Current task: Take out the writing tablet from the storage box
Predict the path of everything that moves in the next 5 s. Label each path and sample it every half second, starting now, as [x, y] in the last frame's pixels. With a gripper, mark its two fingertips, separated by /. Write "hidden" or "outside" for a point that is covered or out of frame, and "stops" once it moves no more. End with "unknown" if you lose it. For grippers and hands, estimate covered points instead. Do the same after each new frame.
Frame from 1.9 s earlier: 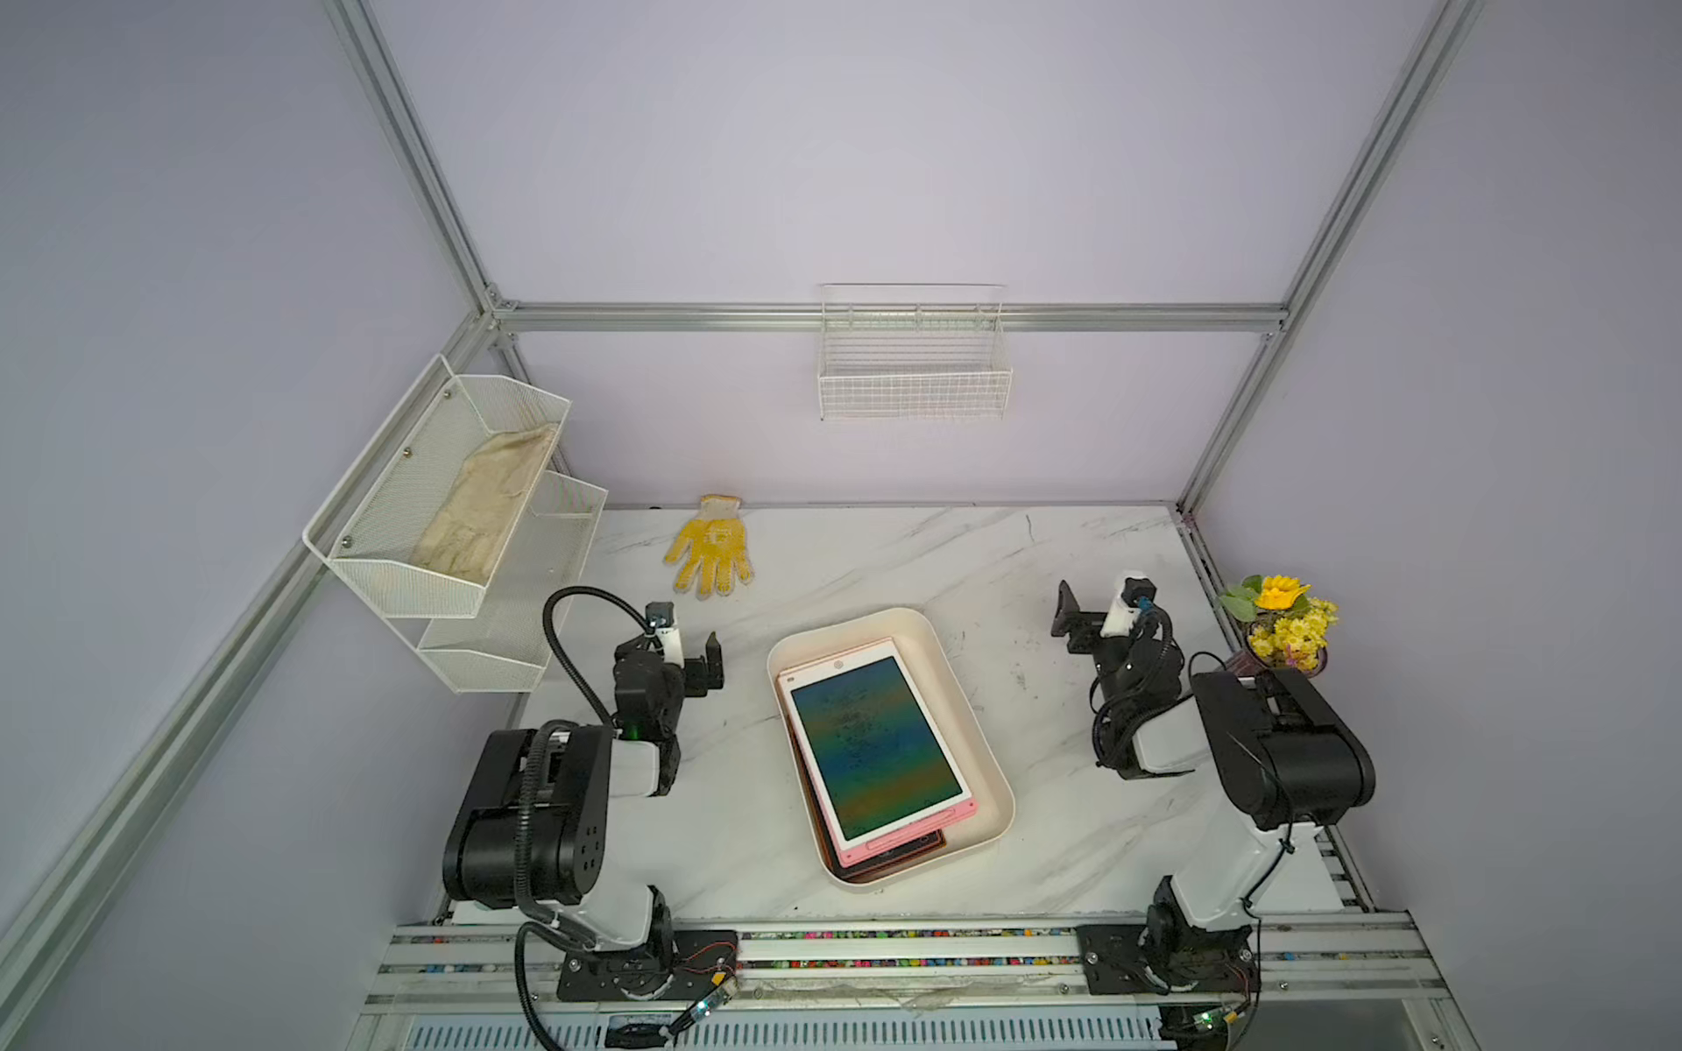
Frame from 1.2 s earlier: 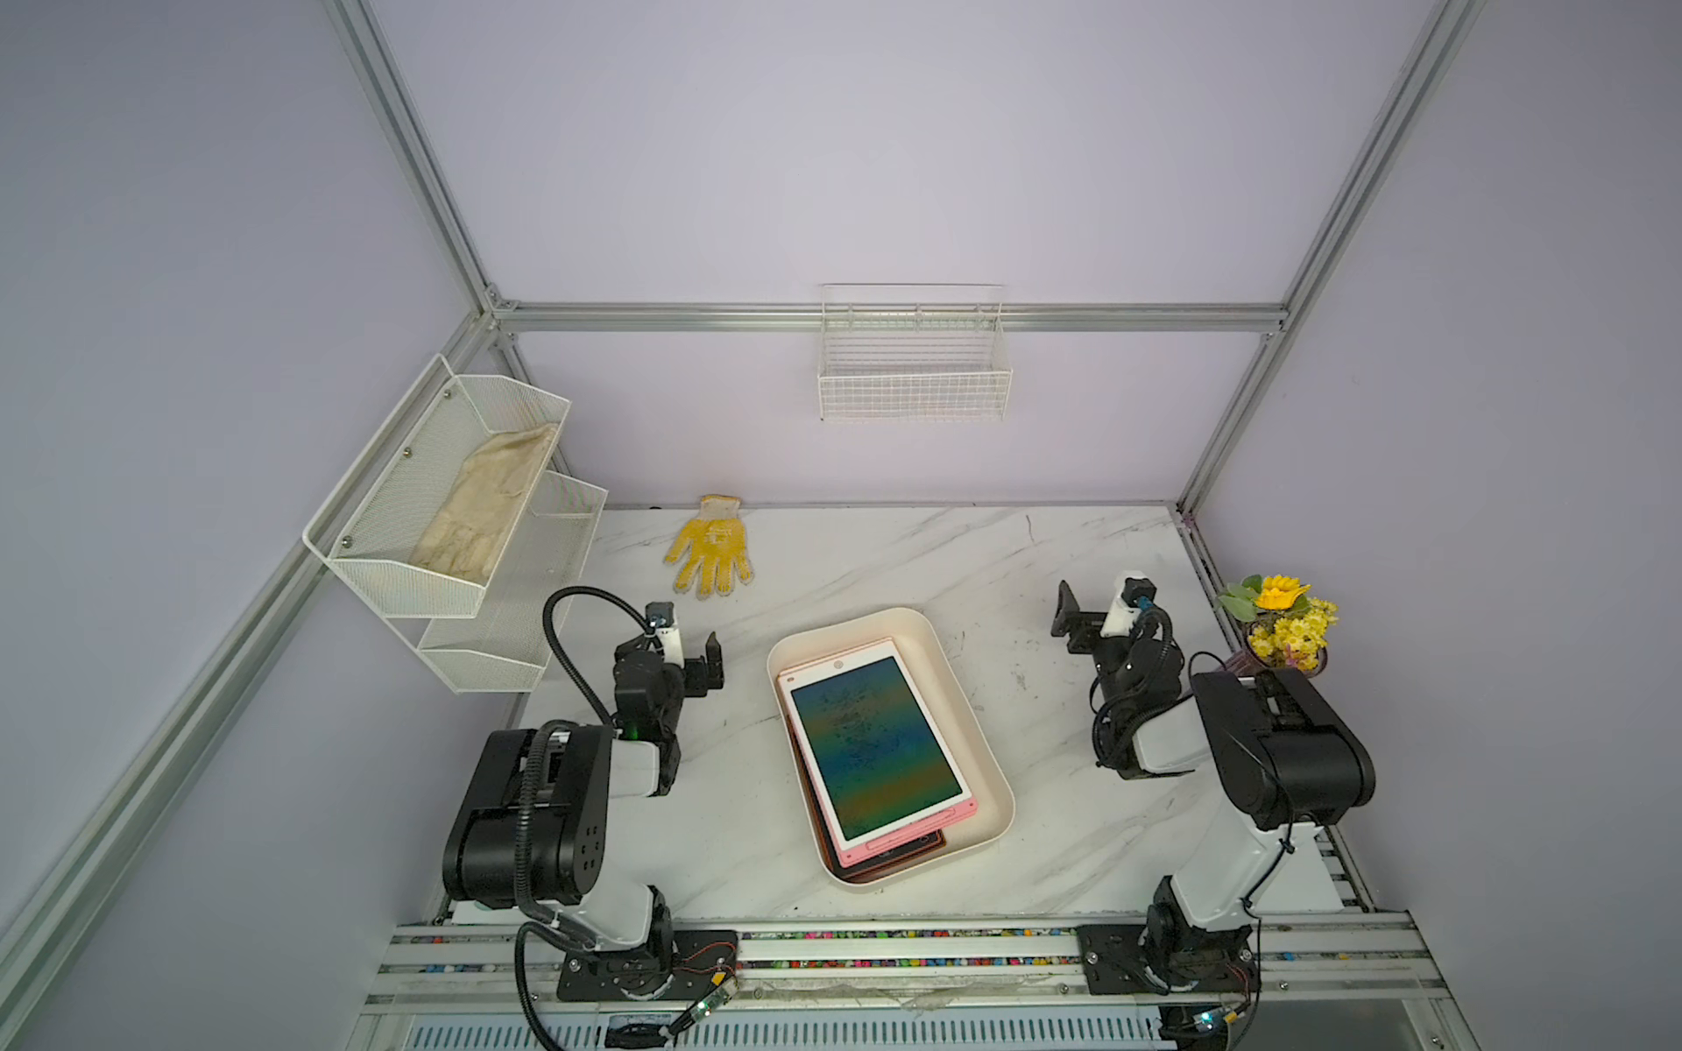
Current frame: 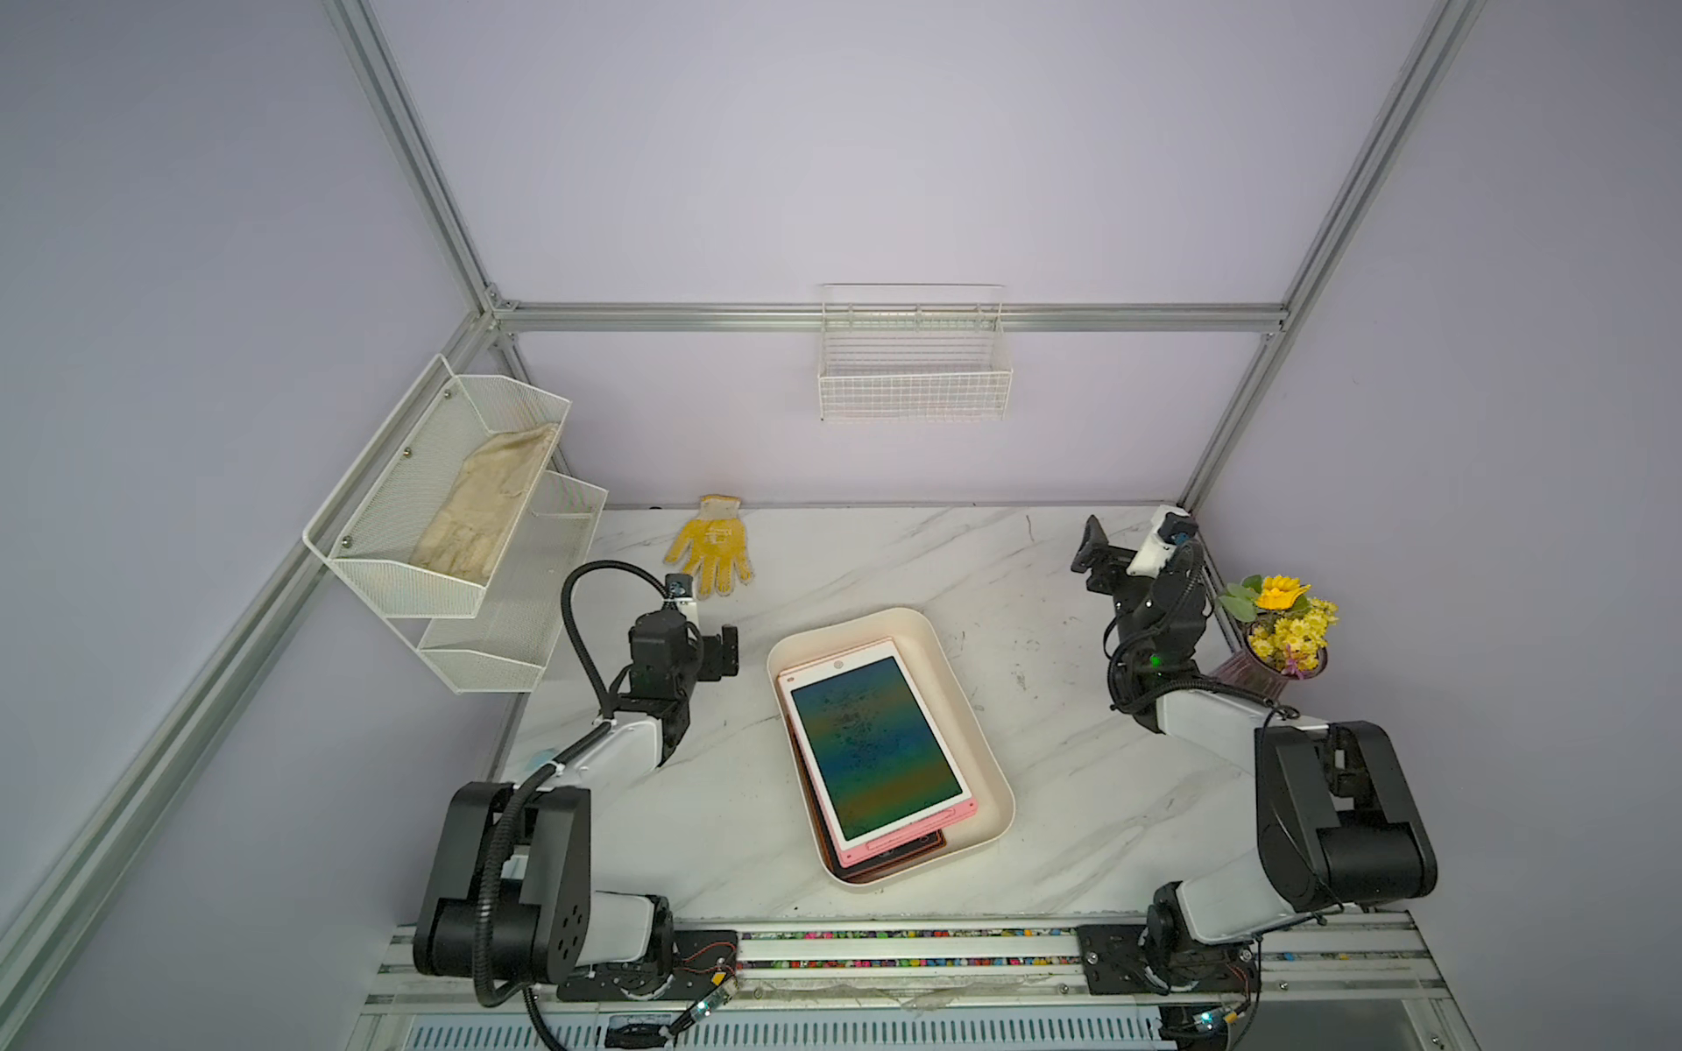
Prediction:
pink writing tablet: [875, 749] [875, 749] [875, 749] [875, 749] [871, 749] [840, 744] [820, 719] [815, 699] stops
beige storage box: [888, 744] [888, 744] [888, 744] [888, 744] [884, 744] [853, 737] [831, 713] [822, 695] stops
pink writing tablet: [878, 759] [878, 759] [878, 759] [878, 759] [873, 759] [843, 753] [820, 726] [815, 706] stops
robot's left gripper: [664, 627]/[728, 629] [697, 645]/[760, 643] [725, 700]/[788, 692] [744, 715]/[788, 708] [753, 718]/[780, 715] [726, 696]/[743, 696] [722, 646]/[735, 648] [713, 601]/[751, 606] [687, 571]/[731, 572] [681, 677]/[727, 667] [702, 740]/[747, 723]
robot's right gripper: [1093, 519]/[1156, 532] [1039, 530]/[1092, 539] [947, 579]/[992, 575] [910, 619]/[954, 611] [904, 633]/[948, 626] [895, 640]/[938, 634] [874, 616]/[917, 608] [862, 572]/[907, 556] [853, 570]/[894, 545] [838, 586]/[876, 556] [832, 578]/[869, 546]

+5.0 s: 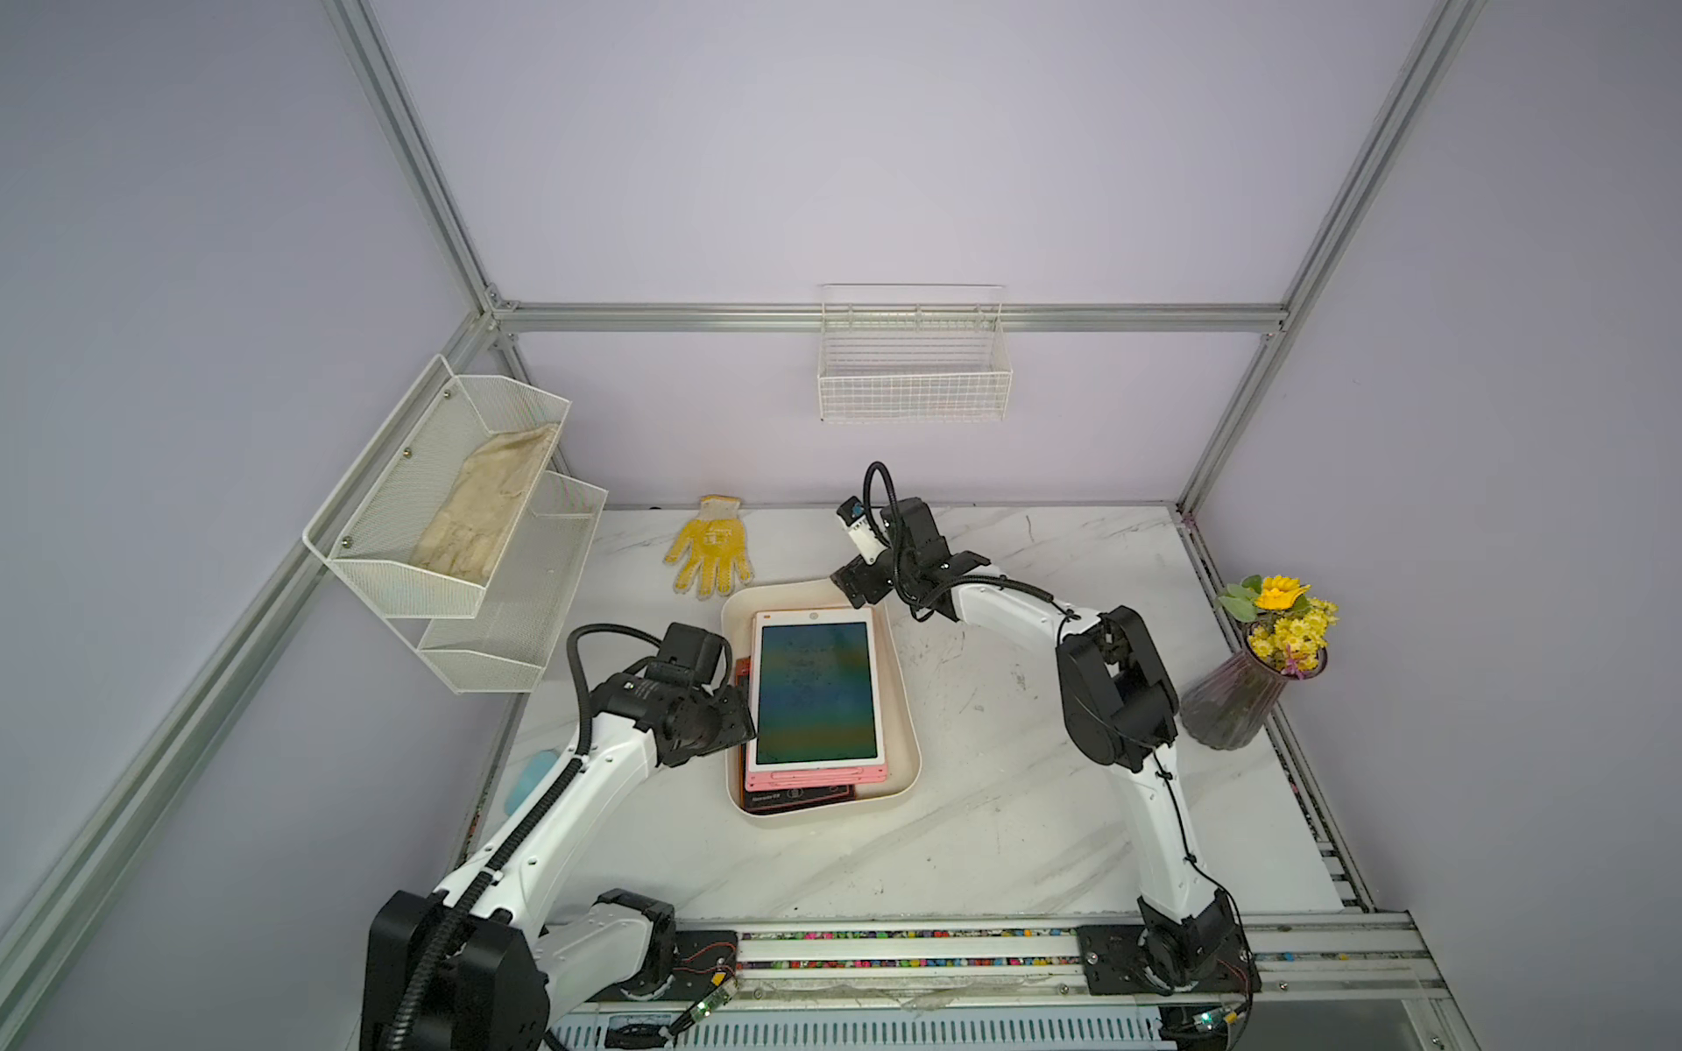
pink writing tablet: [815, 694] [815, 694] [815, 694] [795, 694] [761, 686] [741, 681] [740, 681] [742, 681] [747, 679] [755, 674] [736, 682]
beige storage box: [820, 691] [820, 691] [820, 691] [796, 691] [762, 683] [742, 678] [740, 678] [742, 678] [747, 677] [755, 674] [736, 679]
pink writing tablet: [815, 702] [815, 702] [815, 702] [793, 702] [760, 694] [741, 688] [740, 688] [742, 688] [747, 687] [755, 685] [736, 692]
robot's left gripper: [702, 740]/[747, 723] [704, 765]/[743, 748] [705, 767]/[731, 755] [681, 756]/[700, 744] [658, 753]/[675, 740] [640, 755]/[661, 741] [616, 760]/[656, 735] [636, 732]/[674, 705] [666, 715]/[707, 697] [655, 686]/[698, 669] [677, 691]/[720, 675]
robot's right gripper: [832, 578]/[869, 546] [825, 582]/[861, 552] [817, 585]/[853, 555] [819, 589]/[859, 563] [821, 559]/[867, 547] [794, 603]/[835, 596] [797, 632]/[836, 628] [793, 640]/[830, 637] [791, 645]/[828, 643] [793, 642]/[830, 642] [766, 664]/[802, 664]

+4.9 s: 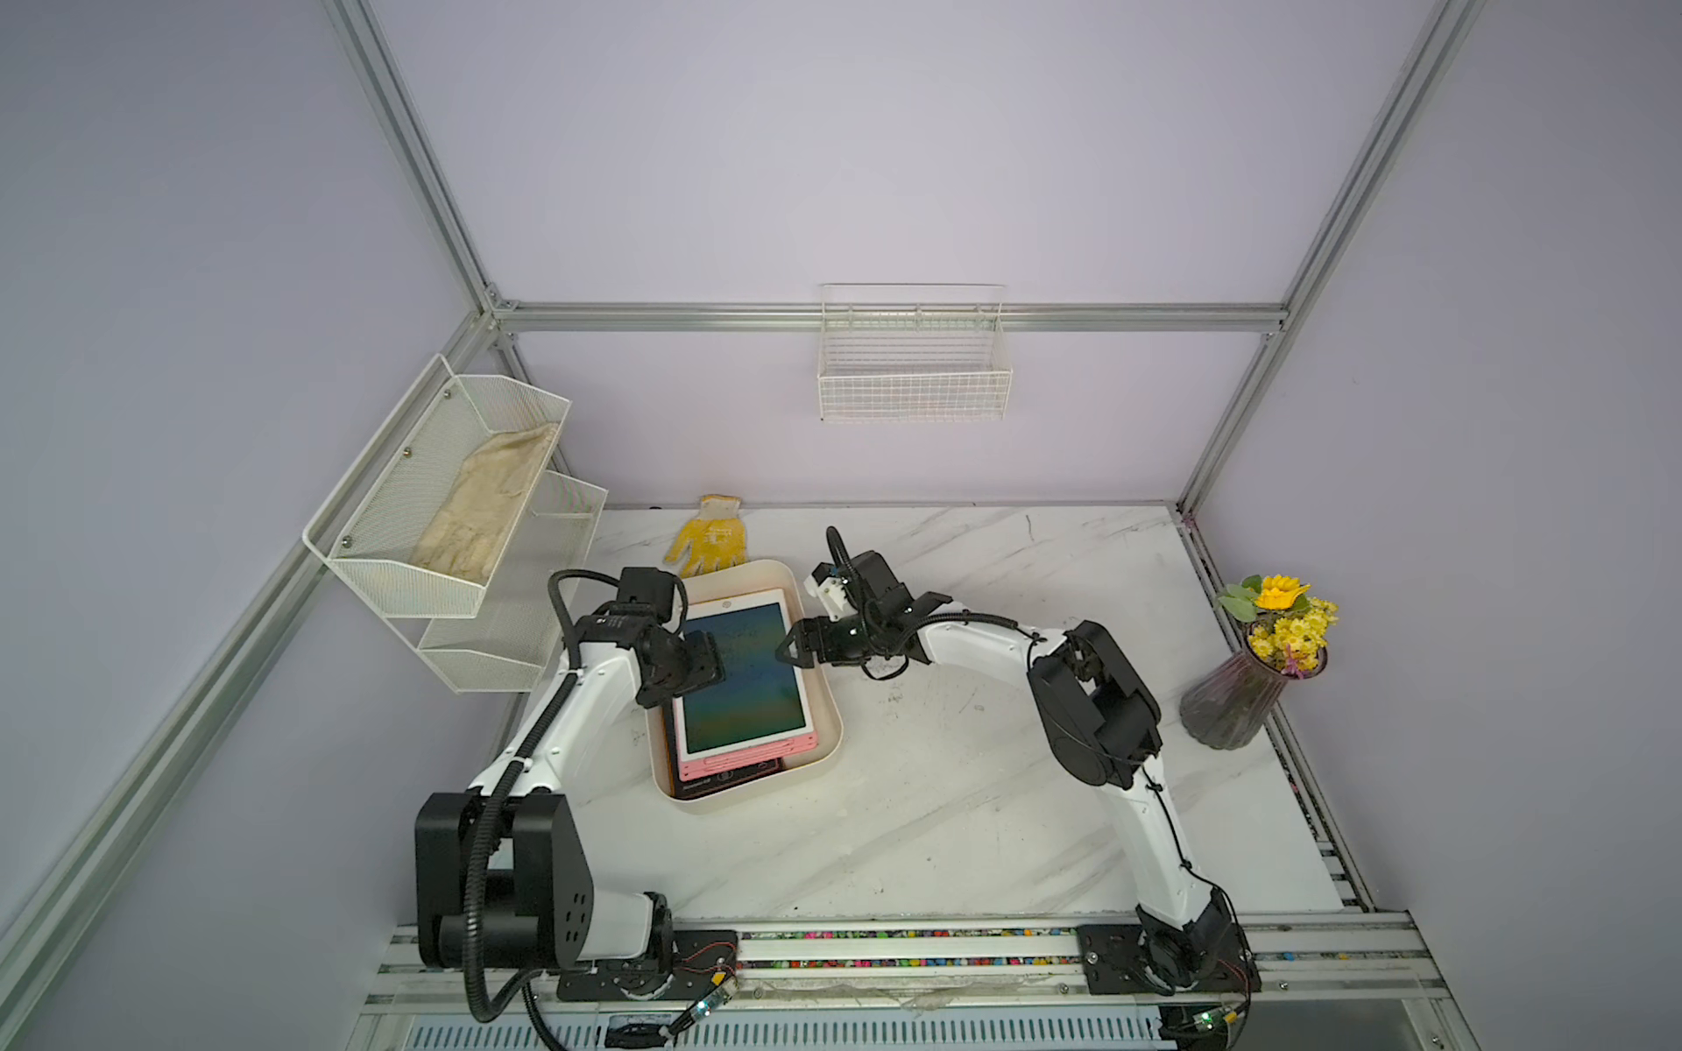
pink writing tablet: [739, 681] [727, 685] [720, 688] [720, 688] [720, 688] [720, 688] [720, 688] [718, 690] [712, 695] stops
beige storage box: [739, 678] [727, 683] [720, 686] [720, 686] [720, 686] [720, 686] [720, 686] [718, 688] [712, 692] stops
pink writing tablet: [739, 691] [727, 696] [720, 699] [720, 699] [720, 699] [720, 699] [720, 699] [718, 701] [712, 706] stops
robot's left gripper: [678, 686]/[721, 670] [663, 706]/[708, 690] [650, 705]/[694, 688] [651, 704]/[695, 687] [653, 709]/[696, 692] [657, 714]/[698, 698] [658, 715]/[698, 699] [647, 724]/[689, 708] stops

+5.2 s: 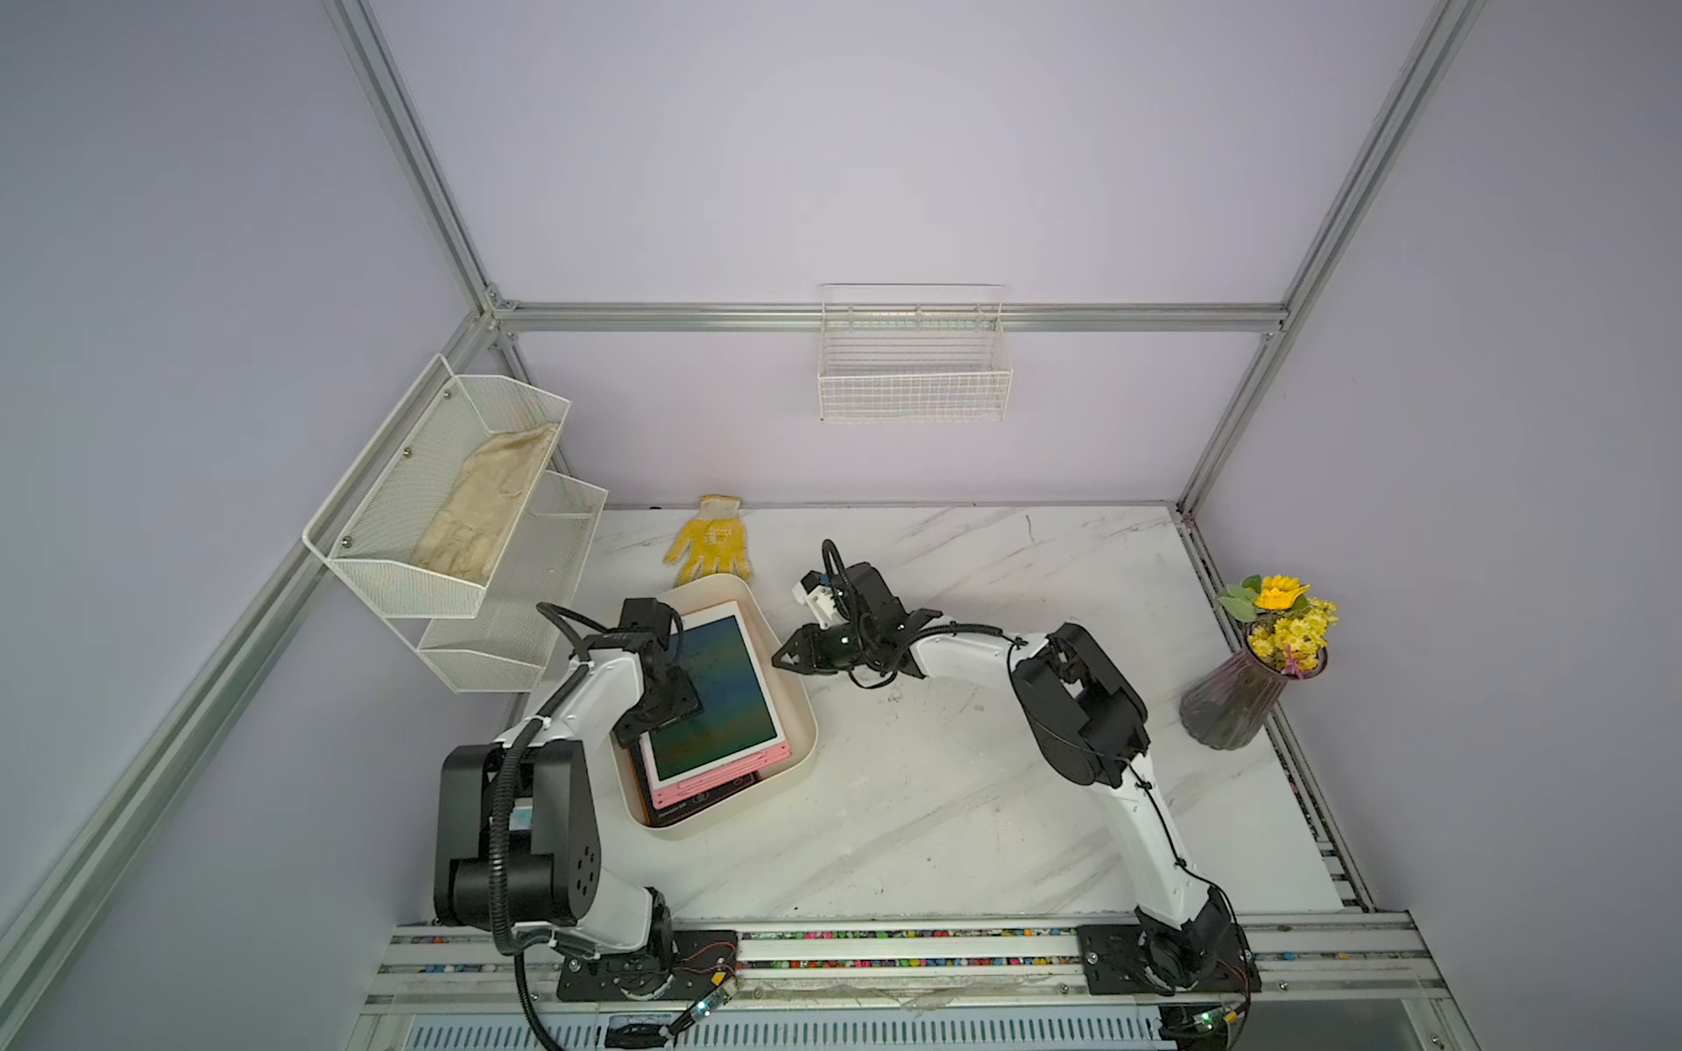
robot's left gripper: [640, 734]/[685, 714] [643, 734]/[685, 713] [651, 728]/[690, 708] [656, 728]/[696, 708] [654, 729]/[697, 708] [664, 728]/[703, 708] [669, 731]/[706, 713] [670, 729]/[706, 711] [669, 719]/[700, 704] [672, 714]/[700, 699] [697, 698]/[719, 687]

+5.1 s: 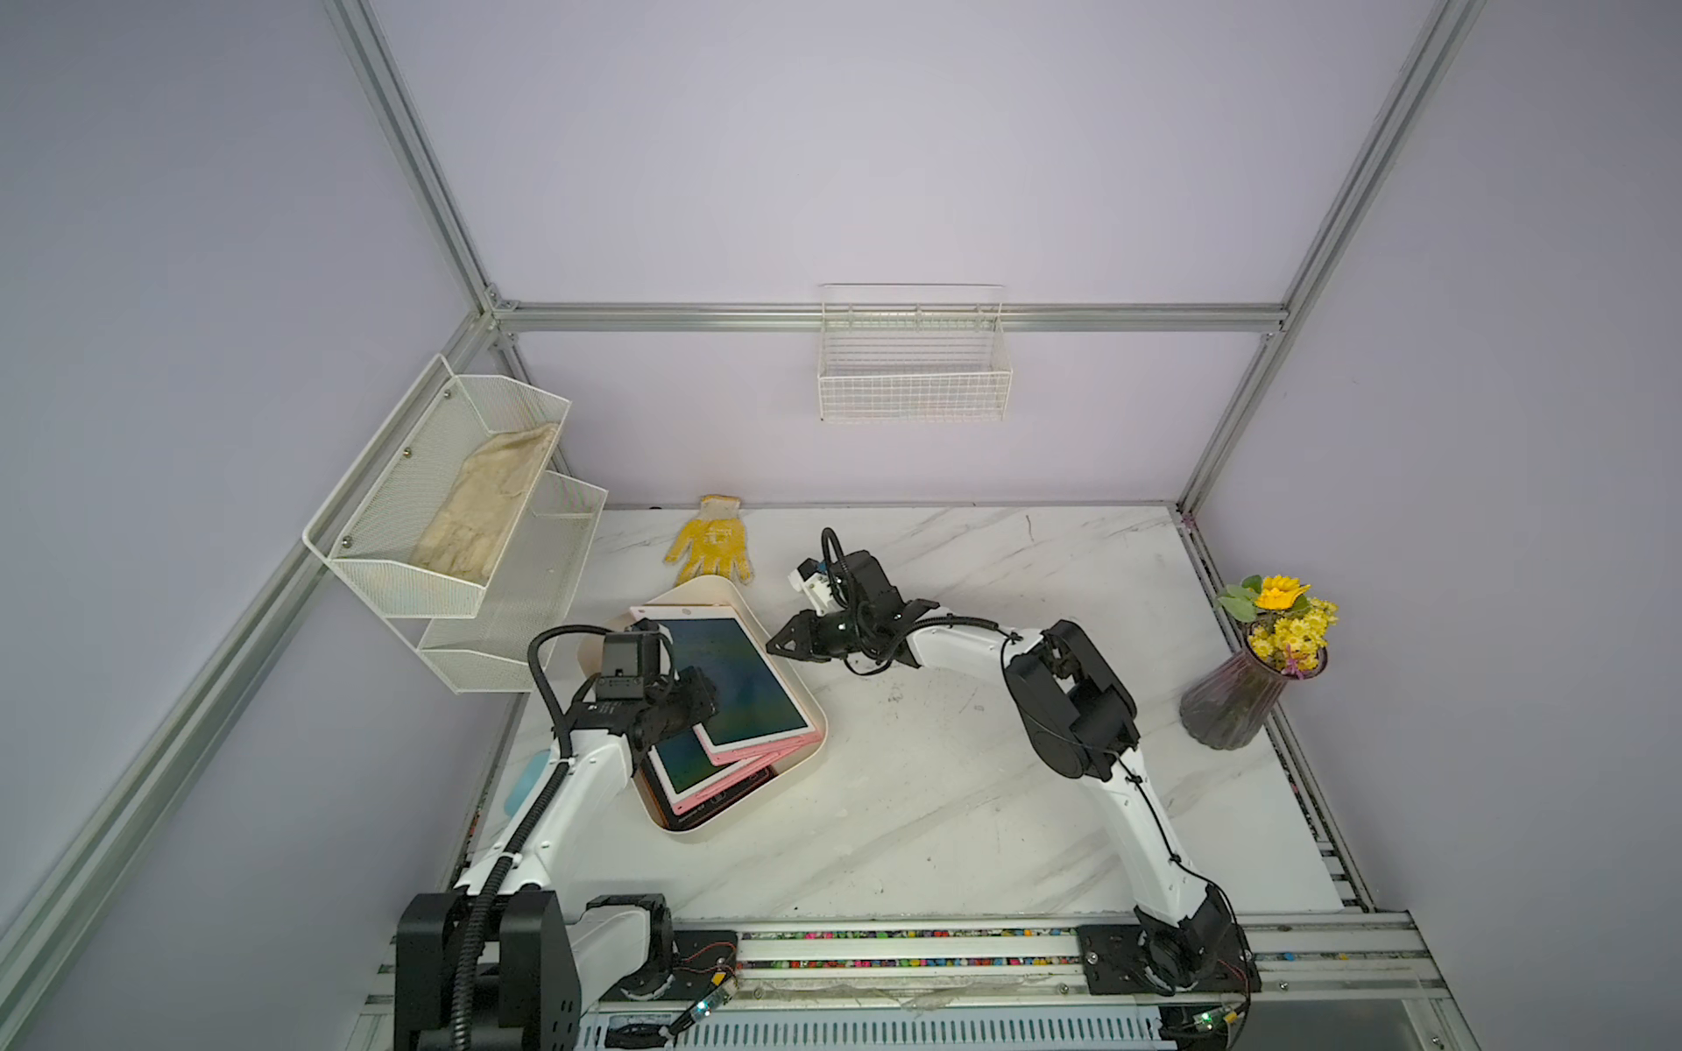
pink writing tablet: [723, 683] [728, 673] [724, 669] [716, 664] [702, 644] [717, 604] [776, 592] [829, 589] [883, 586] [904, 579] [913, 574]
robot's left gripper: [698, 700]/[718, 690] [712, 682]/[715, 679] [712, 673]/[715, 672] [704, 671]/[706, 670] [690, 649]/[692, 648] [708, 609]/[710, 608] [809, 565]/[811, 564] [878, 570]/[879, 569] [882, 579]/[883, 579] stops
robot's right gripper: [765, 650]/[773, 651] [761, 644]/[777, 647] [779, 590]/[802, 589] [823, 577]/[848, 577] [830, 575]/[855, 575] [871, 563]/[896, 565] [939, 556]/[962, 565] [953, 590]/[973, 601] stops

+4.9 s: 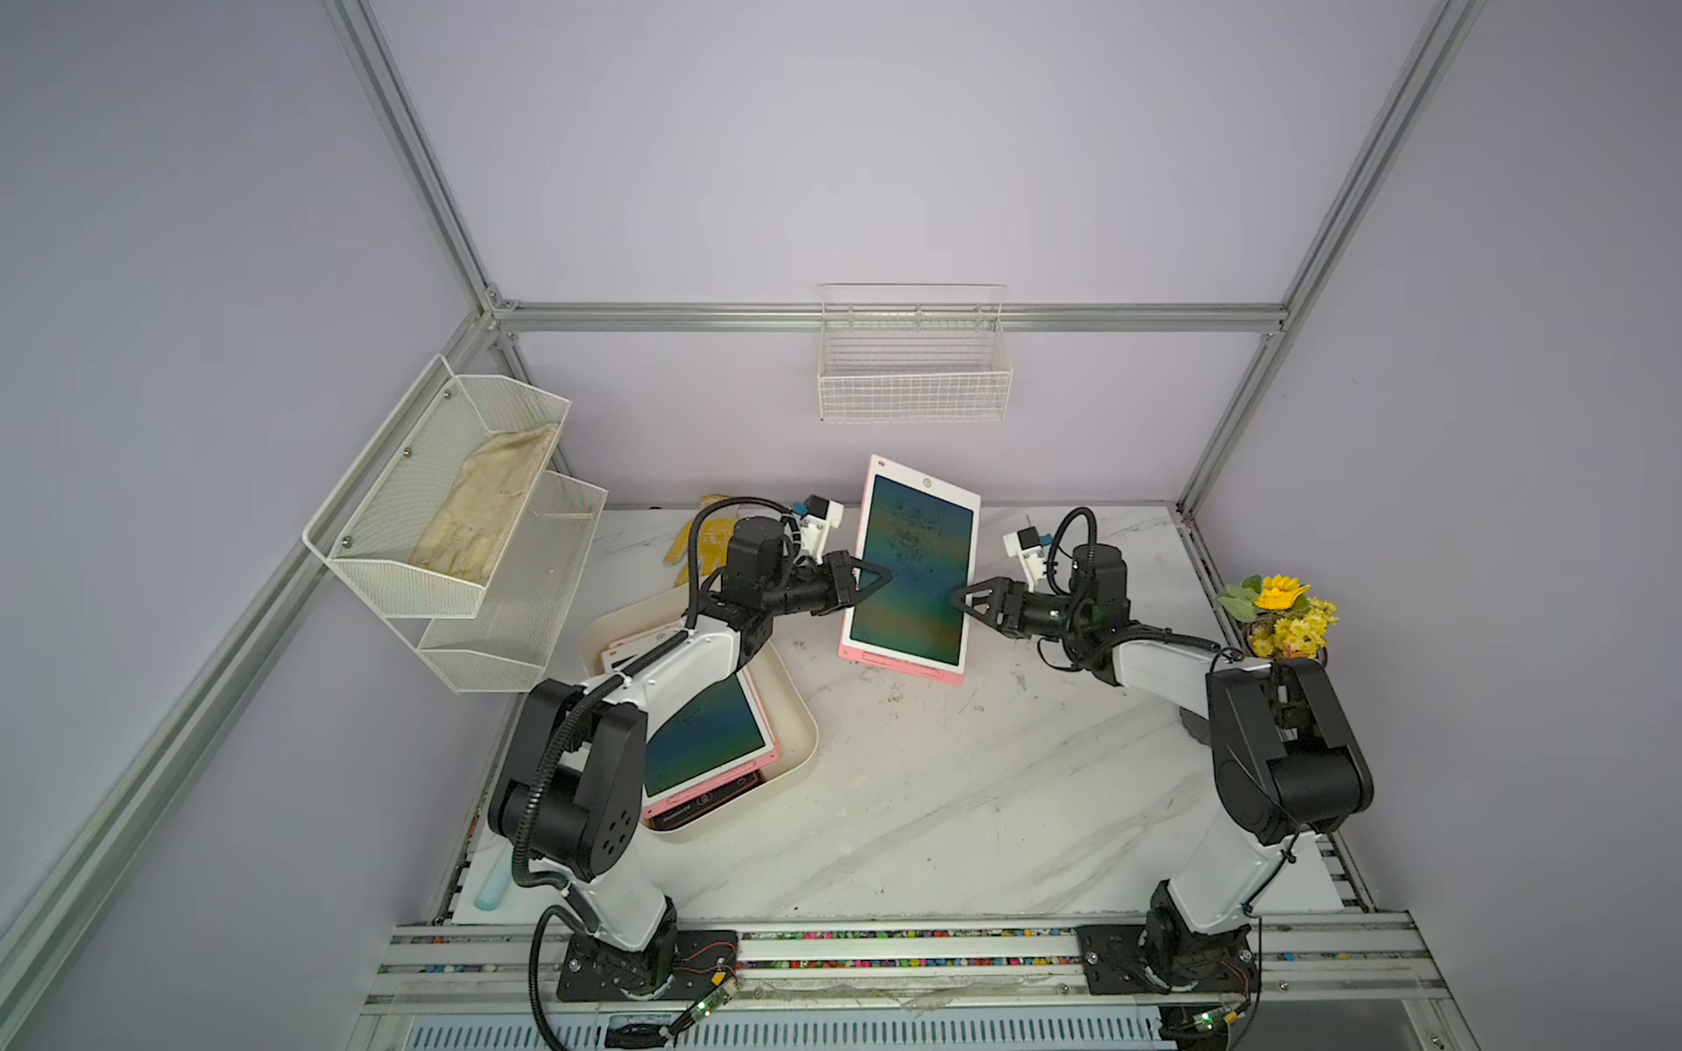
pink writing tablet: [912, 573] [917, 581] [917, 590] [915, 598] [912, 607] [928, 599] [972, 557] [912, 552] [844, 552] [825, 555] [820, 560]
robot's left gripper: [890, 575]/[891, 574] [892, 583]/[896, 581] [890, 594]/[897, 590] [889, 606]/[901, 599] [883, 621]/[901, 611] [868, 622]/[901, 607] [815, 590]/[855, 583] [773, 605]/[817, 594] [735, 604]/[787, 591] [714, 613]/[770, 599] [714, 618]/[770, 604]
robot's right gripper: [951, 596]/[965, 606] [949, 596]/[958, 603] [949, 598]/[954, 603] [948, 604]/[951, 606] [945, 615]/[946, 616] [959, 605]/[960, 606] [999, 565]/[1000, 566] [936, 557]/[937, 559] [865, 550]/[866, 552] [847, 559]/[848, 562] [846, 558]/[847, 563]

